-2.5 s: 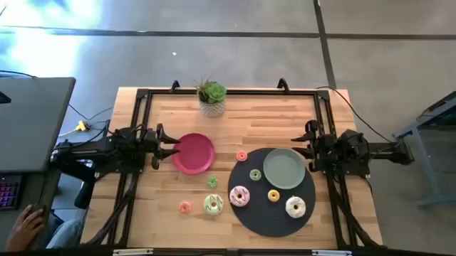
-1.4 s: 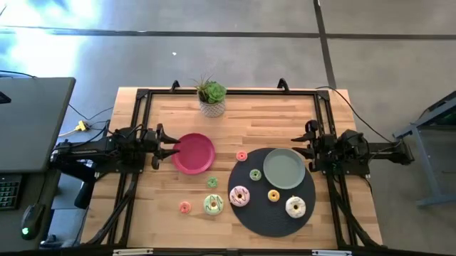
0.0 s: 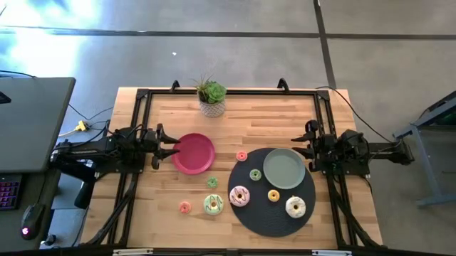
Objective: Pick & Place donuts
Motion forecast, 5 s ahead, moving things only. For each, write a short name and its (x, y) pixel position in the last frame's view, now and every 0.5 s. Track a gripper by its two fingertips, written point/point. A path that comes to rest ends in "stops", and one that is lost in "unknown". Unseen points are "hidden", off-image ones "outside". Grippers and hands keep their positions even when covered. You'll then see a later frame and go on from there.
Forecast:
small pink donut: (185, 207) (185, 207) (185, 207) (185, 207) (185, 207) (185, 207) (186, 207) (188, 199) (193, 168) (192, 149) (192, 146)
robot's left gripper: (181, 143)/(180, 151) (181, 144)/(180, 151) (180, 142)/(179, 149) (179, 147)/(177, 154) (185, 188)/(180, 196) (188, 200)/(185, 208) (189, 201)/(186, 208) (189, 200)/(189, 200) (192, 155)/(192, 156) (192, 142)/(192, 144) (191, 130)/(193, 136)
robot's right gripper: (293, 147)/(292, 141) (293, 147)/(292, 141) (293, 147)/(292, 141) (293, 145)/(293, 139) (292, 139)/(293, 133) (293, 138)/(294, 132) (293, 138)/(294, 132) (294, 138)/(294, 131) (296, 136)/(296, 130) (288, 134)/(289, 128) (263, 139)/(264, 133)

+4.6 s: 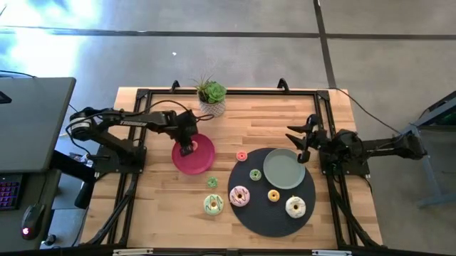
small pink and orange donut: (242, 156) (242, 156) (242, 156) (242, 156) hidden hidden hidden (229, 145) (221, 140) (211, 137) (200, 143)
robot's left gripper: (192, 141)/(193, 144) (194, 128)/(195, 134) (192, 114)/(194, 120) (179, 106)/(182, 113) stops
robot's right gripper: (285, 134)/(287, 128) (256, 142)/(257, 136) (241, 159)/(241, 151) (240, 160)/(241, 152) (236, 158)/(236, 153) (216, 150)/(216, 149) (232, 151)/(232, 143) (230, 150)/(230, 143) (228, 145)/(228, 142) (210, 139)/(210, 139) (198, 149)/(198, 148)

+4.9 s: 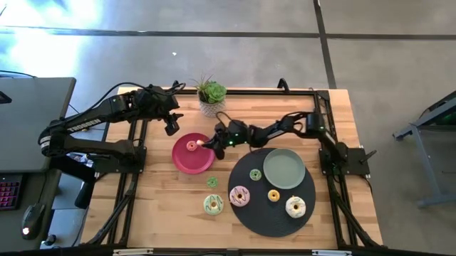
small green donut: (212, 182) (212, 182) (212, 182) (212, 182) (212, 182) (212, 183) (213, 183) (212, 171) (209, 164) (206, 157) (204, 151)
robot's left gripper: (179, 107)/(183, 114) (177, 109)/(181, 116) (178, 109)/(181, 116) (184, 126)/(185, 133) (211, 159)/(209, 167) (216, 175)/(215, 181) (215, 177)/(215, 181) (211, 165)/(211, 166) (207, 149)/(207, 149) (206, 145)/(208, 150) (199, 142)/(201, 147)
robot's right gripper: (202, 146)/(202, 146) (198, 150)/(199, 147) (205, 144)/(206, 139) (225, 145)/(225, 139) (257, 170)/(257, 164) (257, 177)/(256, 169) stops

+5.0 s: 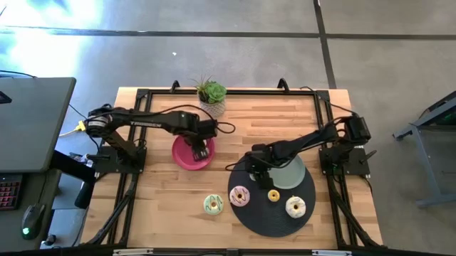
small green donut: (255, 174) (247, 171) (213, 154) (199, 162) (200, 159) (201, 158) (202, 158) (201, 158) (200, 157) (199, 156) (197, 155)
robot's left gripper: (199, 142)/(201, 147) (184, 127)/(186, 132) (180, 124)/(182, 129) (180, 124)/(183, 130) (180, 125)/(183, 131) (181, 125)/(183, 131) (181, 125)/(183, 131) (189, 141)/(191, 145) (200, 149)/(202, 153) (198, 151)/(201, 155) (196, 146)/(199, 151)
robot's right gripper: (255, 176)/(253, 168) (251, 174)/(251, 173) (213, 152)/(213, 152) (198, 161)/(198, 161) (199, 158)/(199, 156) (200, 157)/(200, 150) (202, 158)/(202, 150) (202, 155)/(202, 148) (199, 154)/(199, 147) (202, 156)/(202, 149) (229, 161)/(228, 153)

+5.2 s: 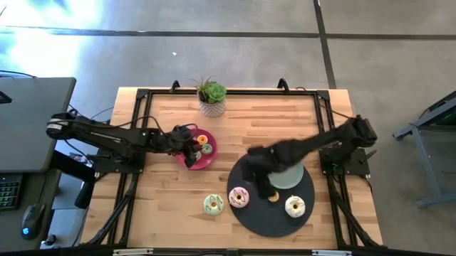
small yellow donut: (273, 196) hidden hidden hidden hidden (203, 154) stops
robot's left gripper: (200, 143)/(202, 147) (203, 140)/(205, 145) (202, 139)/(205, 144) (202, 138)/(205, 143) (186, 121)/(188, 126) (173, 121)/(175, 126) (174, 124)/(176, 129) (174, 125)/(177, 129) (177, 127)/(179, 131) stops
robot's right gripper: (253, 182)/(251, 174) (273, 201)/(271, 193) (274, 200)/(271, 195) (268, 201)/(267, 201) (211, 152)/(211, 152) (203, 156)/(203, 156) (206, 155)/(206, 152) (207, 156)/(207, 149) (236, 192)/(234, 184) (238, 196)/(237, 188) (236, 192)/(236, 191)

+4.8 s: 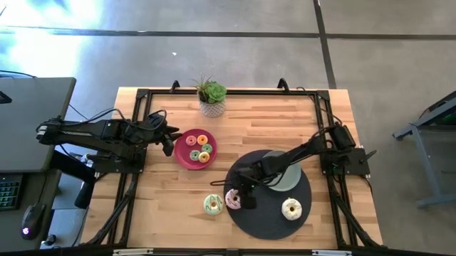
large pink striped donut: (235, 198) (249, 181) (274, 162) stops
large white sprinkled donut: (291, 209) (290, 209) (290, 209) (290, 209) (290, 209) (290, 209) (290, 209) (290, 209) hidden (283, 183) (286, 175)
robot's left gripper: (179, 129)/(182, 134) (179, 129)/(182, 133) (179, 128)/(182, 132) (179, 128)/(182, 132) (180, 128)/(183, 132) (181, 127)/(183, 131) (196, 144)/(197, 149) (213, 160)/(213, 165) stops
robot's right gripper: (236, 194)/(236, 190) (253, 176)/(253, 176) (278, 160)/(278, 160) (276, 160)/(277, 157) (282, 167)/(284, 160) (294, 196)/(296, 189) (290, 203)/(293, 196) (291, 208)/(294, 200) (293, 208)/(294, 205) (287, 174)/(287, 173) (292, 172)/(293, 172)

